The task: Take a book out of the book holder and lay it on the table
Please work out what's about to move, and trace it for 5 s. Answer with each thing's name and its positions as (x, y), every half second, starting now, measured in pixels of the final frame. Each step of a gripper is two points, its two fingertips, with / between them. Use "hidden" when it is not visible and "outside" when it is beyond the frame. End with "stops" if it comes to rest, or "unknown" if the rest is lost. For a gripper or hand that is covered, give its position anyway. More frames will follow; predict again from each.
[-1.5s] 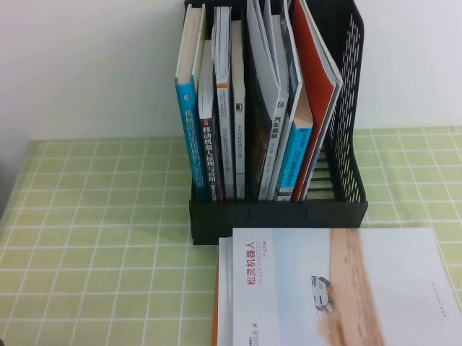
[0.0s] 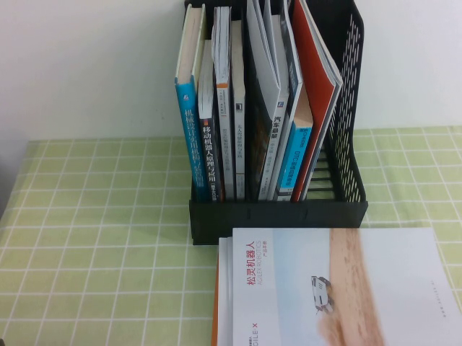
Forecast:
robot's left gripper: outside outside outside outside outside outside (98, 86)/(98, 86) (182, 73)/(182, 73) (206, 76)/(206, 76) stops
robot's right gripper: outside outside outside outside outside outside (224, 244)/(230, 238) (182, 177)/(206, 167) (205, 173)/(231, 164) (193, 153)/(219, 145) (194, 139)/(207, 135)

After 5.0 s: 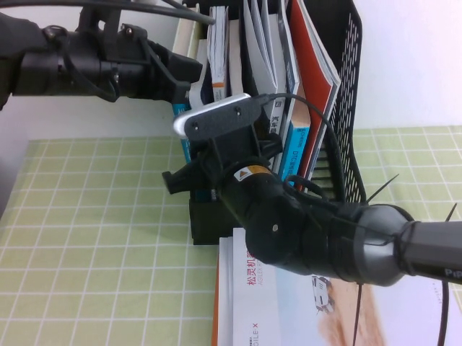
dark-covered robotics book: (205, 123) (213, 111) (221, 99) (259, 129) (316, 189) (374, 249) (374, 261) (369, 286) (351, 298) (348, 297) (350, 302)
robot's left gripper: (206, 77)/(206, 77) (212, 54)/(212, 54) (142, 15)/(142, 15) (71, 56)/(72, 56) outside outside (4, 209)/(4, 209) (5, 210)/(5, 210) (5, 211)/(5, 211) (4, 211)/(4, 212) (20, 248)/(20, 248)
robot's right gripper: (194, 139)/(207, 135) (207, 102)/(217, 99) (212, 37)/(224, 34) outside (309, 222)/(309, 203) (349, 218)/(350, 205) (319, 226)/(320, 214) (302, 313)/(302, 301) outside/(295, 336) outside/(304, 319) outside

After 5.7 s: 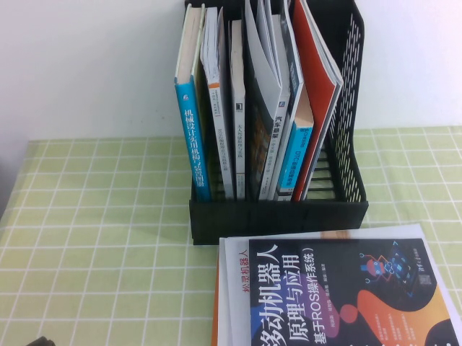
robot's left gripper: outside (50, 336)/(50, 337) (55, 343)/(55, 343) (4, 341)/(4, 341) outside stops

